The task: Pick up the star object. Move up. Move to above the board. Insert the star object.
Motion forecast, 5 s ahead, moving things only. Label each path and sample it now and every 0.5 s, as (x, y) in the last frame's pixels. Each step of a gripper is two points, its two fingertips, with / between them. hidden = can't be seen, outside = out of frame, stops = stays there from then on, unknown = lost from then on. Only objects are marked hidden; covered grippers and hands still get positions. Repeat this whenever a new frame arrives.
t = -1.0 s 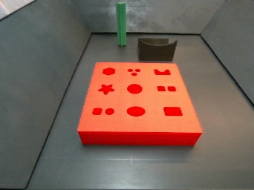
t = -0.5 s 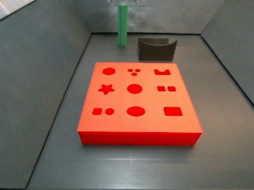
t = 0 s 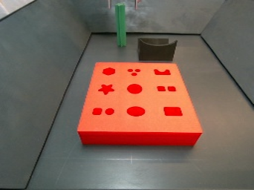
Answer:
green star peg: (121, 25) (123, 25) (123, 25) (123, 24) (123, 20) (125, 8) (130, 1) hidden hidden (127, 0) (123, 0)
gripper: (135, 10)/(112, 9) (130, 17)/(117, 17) (129, 17)/(119, 17) (129, 17)/(119, 17) (129, 12)/(119, 12) outside outside outside outside outside outside

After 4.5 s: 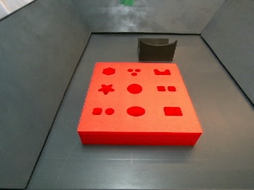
green star peg: (127, 0) (123, 0) (119, 1) (116, 4) (116, 21) (116, 38) (115, 47) (112, 50) (110, 54) (108, 56) (107, 58)
gripper: outside outside outside outside outside (128, 20)/(108, 20) (126, 37)/(107, 38) (124, 41)/(104, 43) (121, 44)/(101, 45) (119, 45)/(100, 46) (118, 48)/(99, 48)

